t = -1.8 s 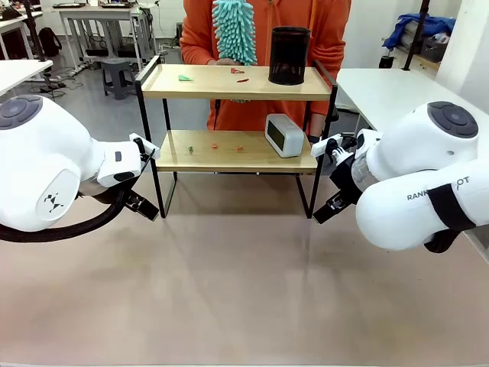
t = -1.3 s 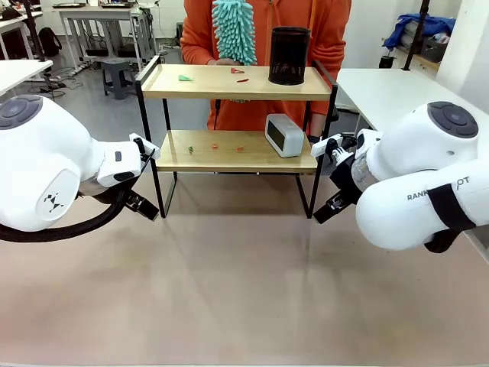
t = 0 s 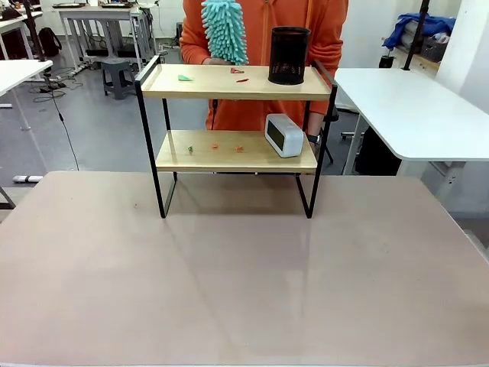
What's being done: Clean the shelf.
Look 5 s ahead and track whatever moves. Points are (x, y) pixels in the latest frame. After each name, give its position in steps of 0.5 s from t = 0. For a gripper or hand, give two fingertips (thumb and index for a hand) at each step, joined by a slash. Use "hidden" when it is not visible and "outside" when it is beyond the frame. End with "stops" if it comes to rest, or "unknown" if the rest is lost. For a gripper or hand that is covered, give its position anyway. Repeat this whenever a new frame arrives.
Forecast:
turquoise microfiber duster: (225, 28) (161, 22) (120, 67) (110, 78) (107, 79) (105, 80) (105, 80) (104, 80) (102, 79) (101, 79) (77, 84)
hand on the left: (231, 62)/(235, 67) (187, 50)/(193, 56) (144, 47)/(142, 58) (132, 47)/(129, 59) (128, 48)/(125, 59) (126, 49)/(123, 61) (126, 50)/(123, 61) (126, 49)/(122, 61) (125, 48)/(121, 60) (124, 47)/(120, 59) (160, 106)/(155, 117)
hand on the right: (305, 151)/(308, 161) (302, 151)/(305, 161) (299, 151)/(302, 161) (298, 150)/(301, 160) (297, 150)/(300, 160) (296, 150)/(300, 160) (296, 150)/(300, 160) (296, 150)/(300, 160) (296, 150)/(300, 160) (296, 150)/(300, 160) (290, 143)/(293, 154)
robot's left gripper: outside outside outside outside (40, 75)/(43, 110) (67, 79)/(72, 114) (78, 77)/(85, 117) (84, 83)/(89, 109) (85, 84)/(90, 104) (87, 92)/(89, 97) (77, 88)/(78, 94)

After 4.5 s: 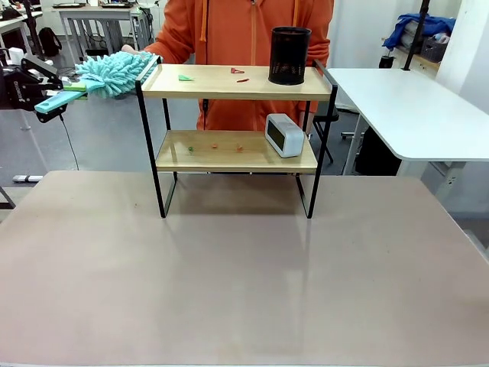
turquoise microfiber duster: (101, 79) (77, 84) (40, 91) (43, 146) (42, 154) (41, 153) (42, 154) (48, 166) (76, 191) (103, 196) (116, 185)
white digital clock: (284, 135) (284, 135) (284, 135) (284, 135) (283, 130) (266, 60) (236, 32) (231, 35) (233, 31) (246, 27) (264, 26)
hand on the left: (124, 47)/(120, 59) (160, 106)/(155, 117) (183, 145)/(177, 155) (183, 144)/(178, 155) (185, 141)/(180, 152) (187, 141)/(182, 151) (185, 143)/(179, 153) outside (186, 144)/(180, 154) (198, 140)/(193, 151) (209, 138)/(204, 149)
hand on the right: (296, 150)/(300, 160) (290, 143)/(293, 154) (284, 135)/(283, 145) (270, 117)/(262, 120) (269, 120)/(286, 118) (273, 50)/(275, 59) (240, 13)/(236, 11) (235, 15)/(232, 10) (239, 9)/(235, 5) (252, 5)/(247, 1) (268, 8)/(263, 3)
robot's left gripper: (87, 92)/(89, 97) (77, 88)/(78, 94) outside outside outside outside outside outside outside (42, 220)/(42, 220) (55, 209)/(54, 209)

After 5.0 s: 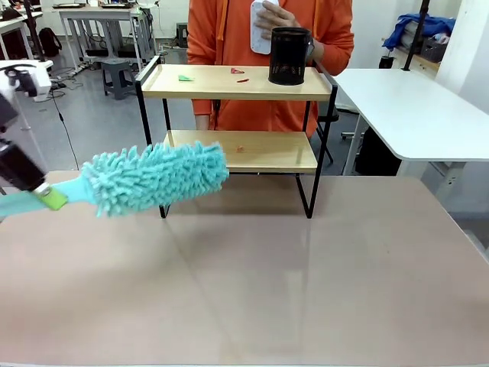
turquoise microfiber duster: (116, 185) (130, 148) (148, 147) (156, 149) (168, 152) (184, 157) (206, 173) (194, 219) (172, 221) (110, 150) (56, 74)
white digital clock: (264, 26) (278, 27) (267, 23) (262, 23) (262, 24) stops
crumpled green paper scrap: hidden (190, 149) (190, 149) hidden hidden hidden (261, 200) hidden hidden (273, 239) (273, 239)
small orange paper scrap: hidden (215, 146) (215, 146) (215, 146) (216, 146) (228, 151) (275, 171) hidden hidden (290, 223) (290, 223)
twisted orange paper scrap: (239, 148) (239, 148) (239, 148) (239, 148) (239, 148) (246, 153) (279, 174) hidden hidden (306, 231) (306, 231)
hand on the left: (209, 138)/(204, 149) (219, 135)/(214, 147) (212, 136)/(206, 147) (210, 137)/(204, 148) outside outside (212, 136)/(207, 148) (212, 136)/(207, 148) (213, 136)/(208, 148) outside (212, 137)/(206, 148)
hand on the right: (268, 8)/(263, 3) (282, 11)/(276, 8) (270, 5)/(264, 1) (263, 5)/(257, 2) stops
robot's left gripper: (55, 209)/(54, 209) (105, 172)/(102, 174) (133, 171)/(129, 173) (146, 169)/(141, 170) (154, 180)/(149, 180) (171, 181)/(166, 181) (187, 192)/(183, 192) (143, 236)/(143, 236) (108, 224)/(110, 225) outside outside

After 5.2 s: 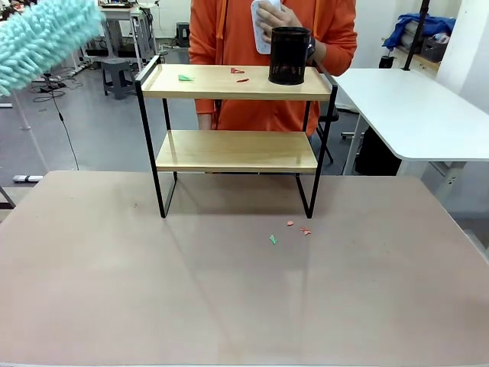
turquoise microfiber duster: (37, 44) (29, 95) (29, 96) (30, 96) (30, 96) (31, 83) (46, 32) (96, 28) (140, 27) (154, 41) (169, 55)
white digital clock: (266, 26) (264, 52) (276, 130) (279, 135) stops
black mesh pen holder: (289, 56) (289, 56) (289, 56) (289, 56) (286, 46) (269, 7) (249, 4) (246, 2) (246, 2) (254, 2) (262, 2)
flat green paper scrap: (184, 78) (184, 78) (184, 78) (184, 78) (184, 78) (184, 78) (184, 78) (184, 78) (186, 78) (196, 80) (206, 81)
hand on the left: (212, 137)/(206, 148) (211, 137)/(206, 148) (210, 135)/(205, 147) (209, 136)/(204, 147) (207, 137)/(202, 149) (201, 140)/(195, 151) (190, 142)/(184, 154) (188, 142)/(182, 153) (187, 141)/(182, 153) (195, 140)/(190, 151) (203, 138)/(198, 150)
hand on the right: (265, 8)/(258, 4) (261, 34)/(252, 32) (262, 115)/(252, 121) (265, 82)/(283, 78) (268, 28)/(320, 15) (256, 2)/(270, 2) (240, 2)/(238, 0) (238, 2)/(234, 0) (238, 2)/(232, 0) (246, 2)/(241, 0) (254, 2)/(249, 0)
robot's left gripper: outside (11, 125)/(10, 130) outside (1, 119)/(1, 125) (1, 119)/(1, 125) (1, 118)/(1, 124) (38, 16)/(38, 24) (128, 23)/(127, 29) (138, 52)/(135, 57) (147, 77)/(142, 80) (156, 86)/(152, 88)

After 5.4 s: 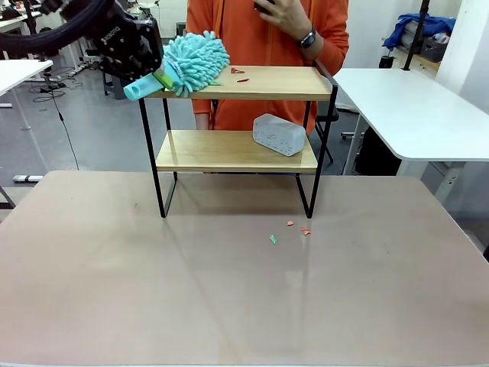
turquoise microfiber duster: (181, 67) (179, 72) (176, 77) (174, 83) (171, 88) (157, 81) (168, 28) (78, 41) (58, 100) (62, 122) (60, 115)
black mesh pen holder: (269, 2) (269, 2) (269, 2) (270, 2) (270, 2) (270, 2) hidden (270, 3) (272, 4) (284, 35) (291, 55)
flat green paper scrap: (214, 83) (220, 102) (226, 120) (232, 139) (238, 158) stops
folded red paper scrap: (237, 71) (242, 114) (248, 156) (253, 198) (259, 241) stops
thin red paper scrap: (243, 80) (256, 122) (269, 164) (282, 206) (295, 248) stops
hand on the right: (260, 2)/(255, 0) (260, 2)/(255, 0) (260, 2)/(256, 0) (260, 2)/(256, 0) (261, 2)/(256, 0) (261, 2)/(256, 0) outside (261, 2)/(259, 0) (261, 3)/(262, 0) (270, 21)/(291, 24) (280, 28)/(301, 25)
robot's left gripper: (170, 88)/(165, 91) (173, 91)/(170, 95) (124, 87)/(124, 93) (124, 87)/(124, 93) (119, 87)/(119, 93) (100, 82)/(100, 89) (69, 46)/(74, 54) outside (47, 122)/(45, 127) (55, 134)/(51, 138) (53, 132)/(50, 136)

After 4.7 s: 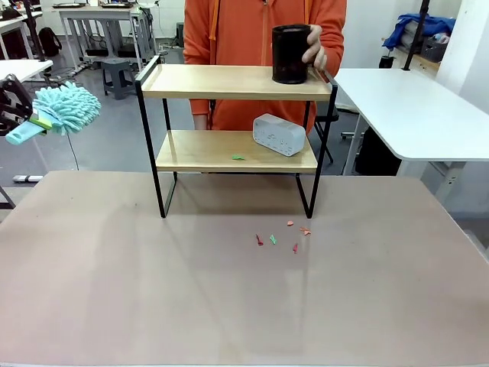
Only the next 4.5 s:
turquoise microfiber duster: (57, 113) (61, 115) (49, 34) (90, 30) (125, 70) (151, 193) (165, 203) (166, 203) (170, 209) (173, 216)
hand on the right: (277, 32)/(309, 39) (282, 24)/(295, 16) (304, 151)/(307, 161) stops
robot's left gripper: (50, 129)/(47, 133) (54, 133)/(50, 137) (26, 65)/(25, 71) (22, 83)/(29, 89) (31, 122)/(38, 127) (36, 203)/(43, 206) (52, 212)/(58, 215) (54, 212)/(61, 215) (60, 217)/(66, 219) (63, 220)/(69, 223)
robot's right gripper: outside outside outside (483, 131)/outside (487, 129)/outside (379, 189)/(402, 158) (311, 218)/(320, 195) (295, 217)/(305, 192) (281, 228)/(287, 207) (266, 232)/(266, 228)

